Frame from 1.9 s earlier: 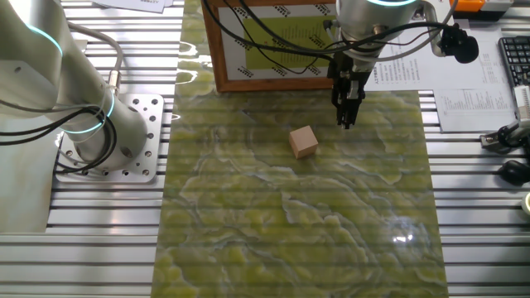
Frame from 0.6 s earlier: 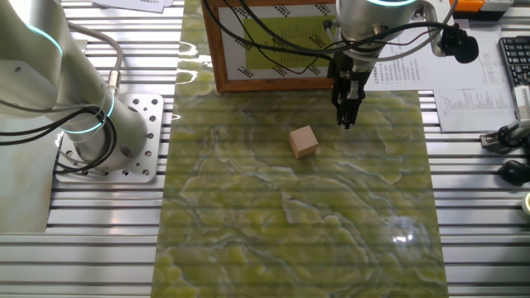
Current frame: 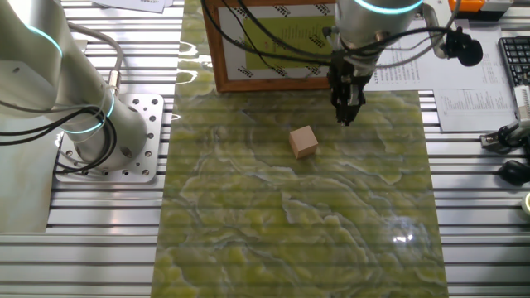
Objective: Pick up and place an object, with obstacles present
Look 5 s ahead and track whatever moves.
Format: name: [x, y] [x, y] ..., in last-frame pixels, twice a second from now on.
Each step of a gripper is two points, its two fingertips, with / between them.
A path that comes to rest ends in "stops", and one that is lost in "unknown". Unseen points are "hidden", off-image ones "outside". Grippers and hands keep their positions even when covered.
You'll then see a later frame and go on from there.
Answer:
gripper: [334, 82]/[341, 121] [323, 103]/[328, 120] [312, 118]/[315, 126] [312, 121]/[318, 136] [312, 121]/[321, 141] [310, 117]/[322, 143] [310, 114]/[322, 145] [306, 123]/[317, 152] [301, 125]/[312, 154] [298, 128]/[309, 157] [297, 128]/[307, 157]

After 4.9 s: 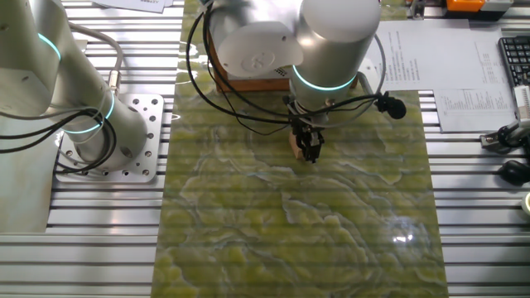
small wooden cube: [303, 142] [303, 142] [304, 142] [305, 140] [307, 134] [308, 123] [309, 110] [311, 98] [313, 92] [315, 90] [317, 72]
gripper: [296, 128]/[307, 157] [297, 131]/[305, 155] [298, 133]/[305, 154] [299, 134]/[305, 151] [300, 129]/[306, 147] [304, 115]/[311, 134] [303, 106]/[310, 125] [306, 87]/[311, 107] [307, 82]/[312, 101] [307, 83]/[316, 101] [310, 66]/[320, 84]

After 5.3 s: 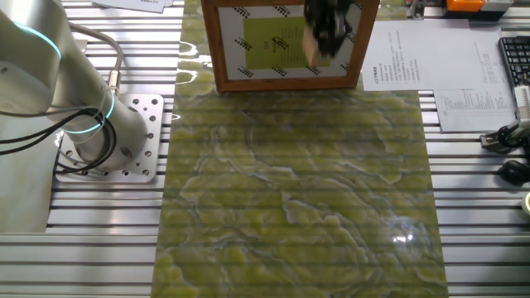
small wooden cube: [319, 47] [324, 28] [322, 26] [317, 13] hidden hidden hidden hidden hidden hidden hidden
gripper: [312, 40]/[320, 58] [317, 20]/[324, 37] [315, 21]/[326, 36] [307, 4]/[320, 21] outside outside outside outside outside outside outside

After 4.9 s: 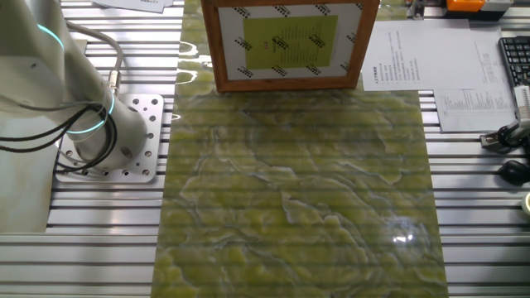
gripper: outside outside outside outside outside outside outside outside outside outside/[298, 7] [294, 2]/[298, 15]

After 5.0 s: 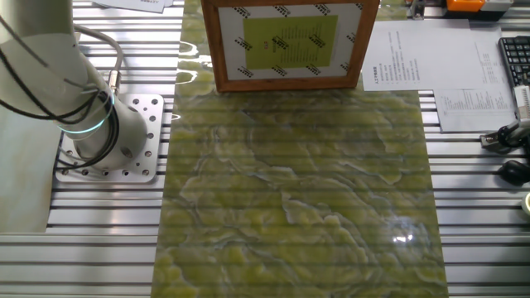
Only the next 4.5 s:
gripper: [294, 1]/[297, 14] [293, 4]/[297, 17] [293, 5]/[297, 18] outside/[299, 17] outside/[301, 7] outside outside outside outside outside

